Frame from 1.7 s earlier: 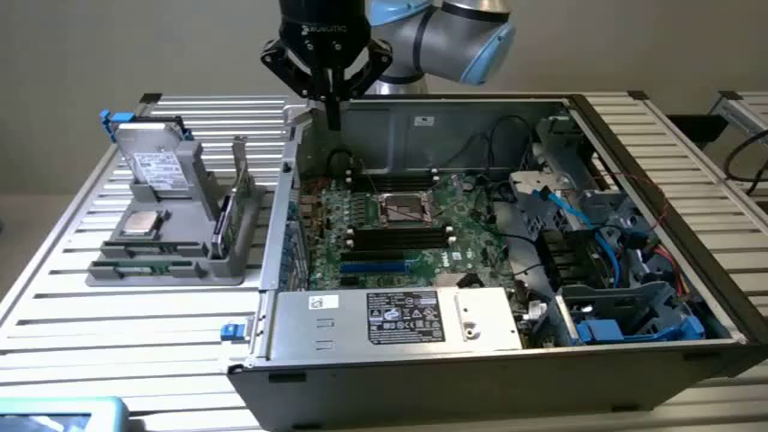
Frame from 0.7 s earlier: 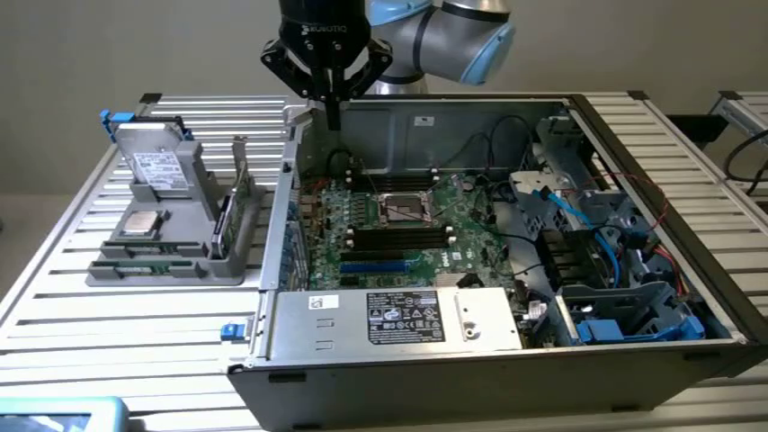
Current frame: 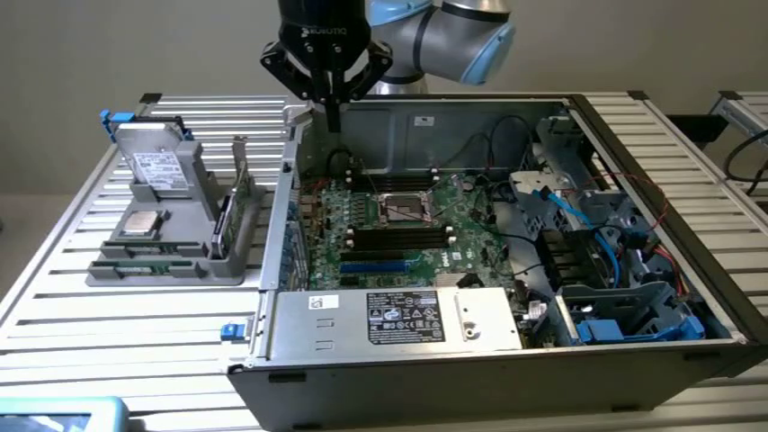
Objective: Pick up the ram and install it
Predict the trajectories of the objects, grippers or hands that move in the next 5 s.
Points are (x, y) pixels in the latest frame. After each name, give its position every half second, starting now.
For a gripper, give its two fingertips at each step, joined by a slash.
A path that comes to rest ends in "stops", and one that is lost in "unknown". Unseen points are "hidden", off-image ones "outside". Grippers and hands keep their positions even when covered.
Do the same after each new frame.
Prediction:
gripper: (334, 128)/(334, 128) (332, 136)/(332, 136) (324, 143)/(323, 143) (309, 147)/(308, 147) (288, 151)/(287, 151) (267, 154)/(266, 154) (246, 158)/(245, 158) (225, 163)/(225, 163) (206, 169)/(205, 169) (187, 175)/(186, 175) (172, 177)/(172, 177)

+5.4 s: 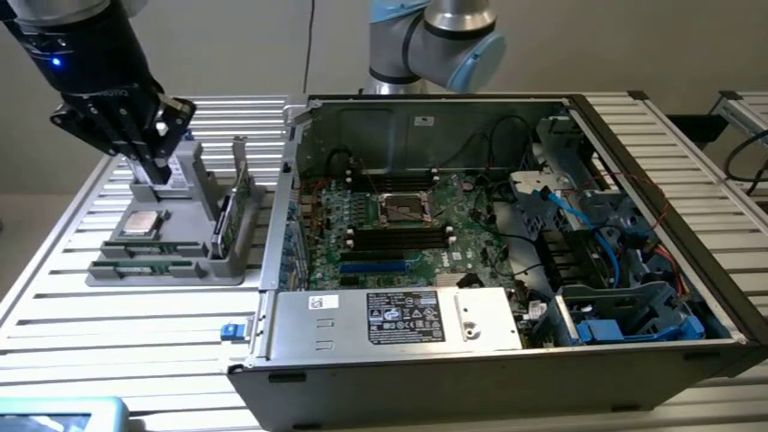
gripper: (162, 179)/(161, 179) (151, 181)/(150, 181) (144, 184)/(143, 184) (134, 188)/(133, 188) (127, 187)/(127, 187) (125, 186)/(124, 186) (124, 189)/(123, 189) (125, 195)/(125, 195) stops

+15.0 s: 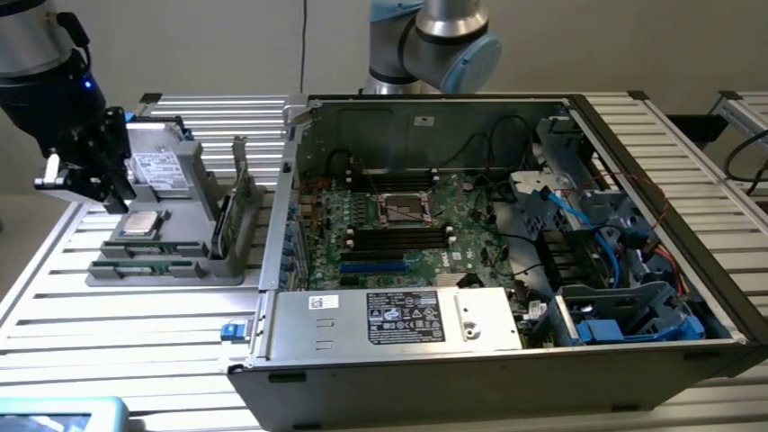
gripper: (126, 198)/(118, 211) (129, 202)/(120, 217) (130, 206)/(121, 223) (130, 211)/(121, 229) (133, 216)/(124, 234) (136, 221)/(127, 239) (139, 226)/(131, 244) (142, 232)/(134, 250) (145, 237)/(137, 255) (146, 241)/(138, 259) (149, 244)/(141, 262)

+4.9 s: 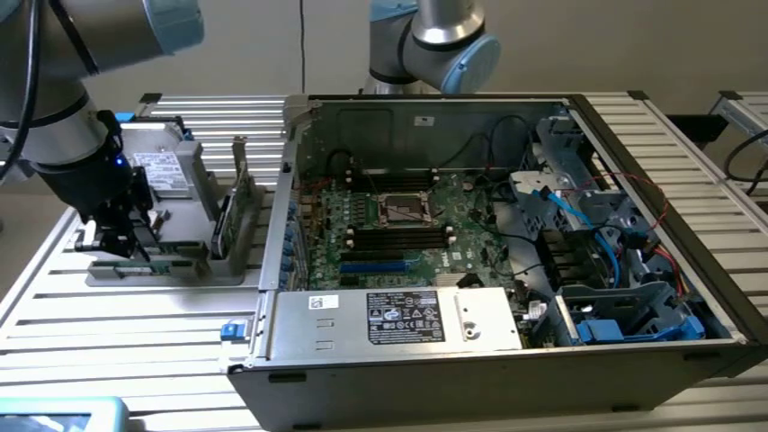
green RAM stick: (144, 269) (144, 269) (144, 269) (144, 269) (144, 269) (144, 269) (143, 266) (138, 259) (131, 248) (123, 237) (118, 230)
gripper: (148, 244)/(140, 261) (151, 247)/(143, 265) (153, 251)/(146, 268) (155, 254)/(147, 272) (156, 257)/(149, 274) (157, 260)/(151, 274) (155, 266)/(154, 270) (150, 259)/(149, 261) (143, 248)/(142, 250) (136, 237)/(135, 239) (128, 225)/(127, 227)

